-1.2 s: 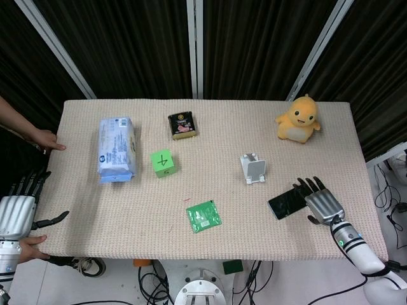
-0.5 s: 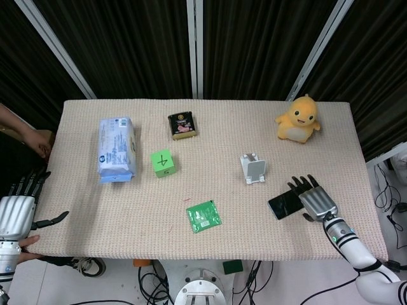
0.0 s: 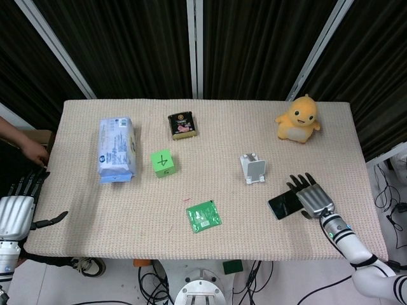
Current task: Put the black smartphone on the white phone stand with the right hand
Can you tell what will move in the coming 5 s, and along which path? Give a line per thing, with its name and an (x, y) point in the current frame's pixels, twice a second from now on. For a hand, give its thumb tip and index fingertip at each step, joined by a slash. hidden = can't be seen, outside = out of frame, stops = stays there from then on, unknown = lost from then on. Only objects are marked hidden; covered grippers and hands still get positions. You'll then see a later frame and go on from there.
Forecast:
black smartphone: (289, 203) (290, 203) (287, 207) (287, 205) (286, 184) (267, 175) (269, 166) (263, 162) (258, 166) stops
left robot hand: (67, 212)/(50, 172) (68, 212)/(50, 173) (69, 212)/(51, 173) (68, 212)/(51, 173) (66, 212)/(48, 172) (64, 211)/(45, 172) (64, 210)/(44, 172) (60, 210)/(39, 172) stops
right robot hand: (302, 212)/(287, 183) (301, 210)/(291, 189) (298, 212)/(288, 192) (296, 210)/(288, 190) (301, 187)/(290, 167) (280, 172)/(245, 163) (279, 163)/(244, 156) (273, 158)/(239, 150) (268, 162)/(234, 154) (269, 164)/(234, 157) (271, 162)/(238, 153)
human hand on the right: (43, 166)/(48, 165) (42, 168)/(47, 166) (41, 168)/(46, 167) (38, 171)/(43, 170) (34, 174)/(41, 174) outside (24, 172)/(32, 172) (28, 143)/(34, 141) (30, 161)/(37, 161) (20, 177)/(27, 177) (22, 173)/(29, 173)

